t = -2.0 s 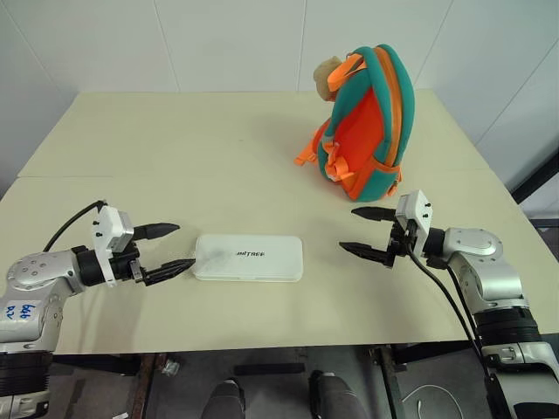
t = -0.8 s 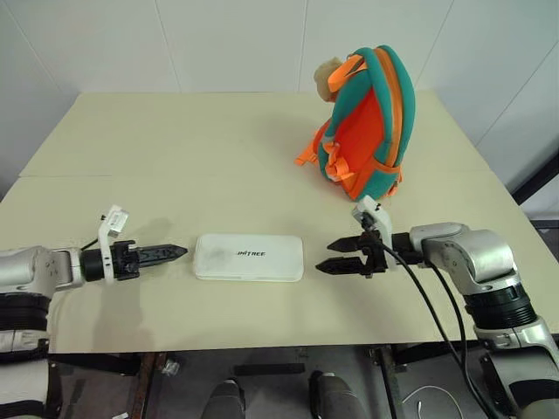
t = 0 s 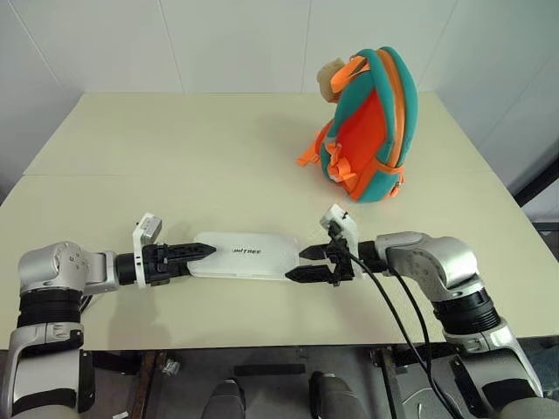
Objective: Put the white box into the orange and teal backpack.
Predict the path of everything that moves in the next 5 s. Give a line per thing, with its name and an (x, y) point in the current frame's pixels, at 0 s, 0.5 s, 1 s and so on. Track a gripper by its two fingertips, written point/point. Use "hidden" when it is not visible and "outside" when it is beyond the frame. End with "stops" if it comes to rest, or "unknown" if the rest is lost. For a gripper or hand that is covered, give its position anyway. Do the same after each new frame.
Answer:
white box: (244, 256) (241, 253) (253, 258) (257, 257) (261, 252) (251, 245) (241, 238) (247, 235) (258, 233) (264, 228) (263, 230)
orange and teal backpack: (367, 127) (367, 127) (367, 127) (367, 127) (367, 127) (368, 127) (369, 126) (396, 146) (438, 177) (442, 178) (435, 175)
beige plush zipper charm: (331, 79) (331, 79) (331, 79) (331, 79) (331, 79) (331, 79) (331, 78) (347, 100) (372, 137) (373, 136) (368, 134)
left gripper: (204, 264)/(217, 250) (211, 263)/(225, 246) (227, 270)/(238, 257) (232, 269)/(242, 259) (237, 267)/(244, 259) (229, 263)/(235, 255) (221, 259)/(227, 251) (227, 256)/(233, 248) (238, 253)/(244, 244) stops
right gripper: (298, 255)/(285, 275) (295, 251)/(283, 275) (309, 259)/(298, 285) (314, 261)/(303, 288) (332, 248)/(317, 272) (362, 196)/(341, 216) (392, 144)/(365, 160) (438, 152)/(406, 170) (494, 181)/(460, 203) (531, 200)/(488, 222) (476, 216)/(448, 241)

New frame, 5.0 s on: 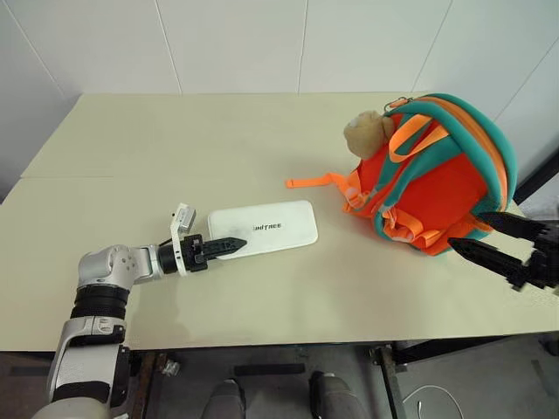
white box: (263, 230) (259, 219) (252, 215) (218, 200) (165, 184) (199, 198) (224, 203) (267, 196) (317, 191) (334, 192) hidden
orange and teal backpack: (435, 175) (439, 174) (438, 168) (401, 178) (350, 203) (352, 207) (354, 209) (354, 209) (355, 209) (352, 211) (350, 212)
beige plush zipper charm: (368, 134) (370, 134) (370, 129) (323, 155) (272, 217) (284, 228) (281, 230) (272, 226) (275, 219) (274, 225) (271, 227)
left gripper: (241, 251)/(247, 242) (237, 242)/(243, 233) (233, 238)/(238, 229) (205, 226)/(209, 218) (158, 216)/(160, 209) (181, 227)/(186, 227) (201, 212)/(204, 228) (239, 193)/(239, 218) (292, 186)/(288, 210) (286, 184)/(282, 214) (251, 177)/(250, 209)
right gripper: (476, 216)/(448, 241) (400, 191)/(375, 204) (384, 166)/(359, 171) (352, 179)/(331, 183) (346, 239)/(338, 251) (350, 246)/(345, 255) (345, 249)/(339, 258) (340, 251)/(335, 260) (337, 251)/(332, 260) (335, 254)/(329, 263) (333, 255)/(327, 264)

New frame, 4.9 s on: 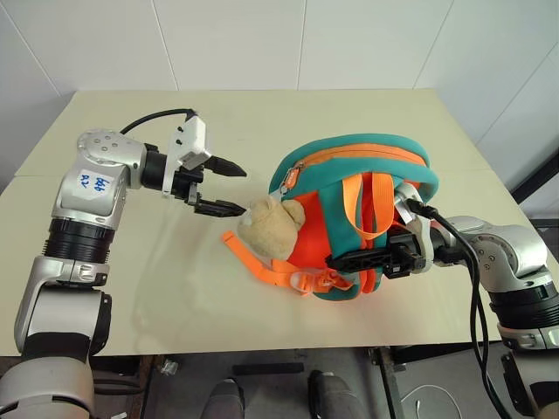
beige plush zipper charm: (271, 227) (272, 229) (272, 234) (273, 235) (277, 235) (285, 238) (276, 222) (271, 223) (269, 230) (266, 231) (262, 227)
left gripper: (247, 175)/(246, 211) (265, 188)/(265, 198) (290, 191)/(288, 201) (265, 188)/(264, 208) (256, 193)/(254, 237) (279, 205)/(280, 256) (265, 196)/(267, 228) (249, 200)/(249, 233) (235, 208)/(231, 249) (241, 208)/(240, 248) (258, 206)/(262, 236)

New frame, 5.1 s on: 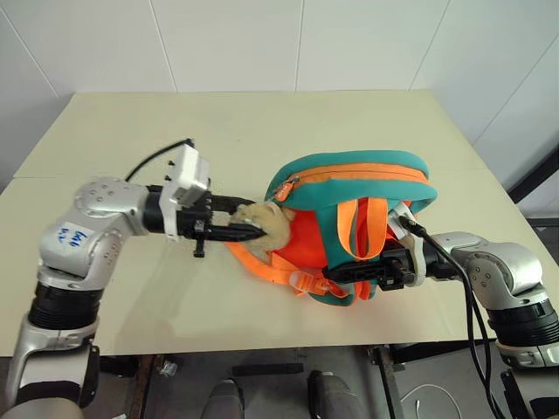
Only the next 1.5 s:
beige plush zipper charm: (261, 226) (234, 218) (236, 234) (239, 251)
left gripper: (261, 206)/(266, 233) (236, 200)/(243, 221) (233, 220)/(242, 243) (222, 239)/(232, 273)
right gripper: (329, 265)/(323, 274) (326, 267)/(320, 275) (331, 261)/(321, 273) (349, 242)/(328, 265)

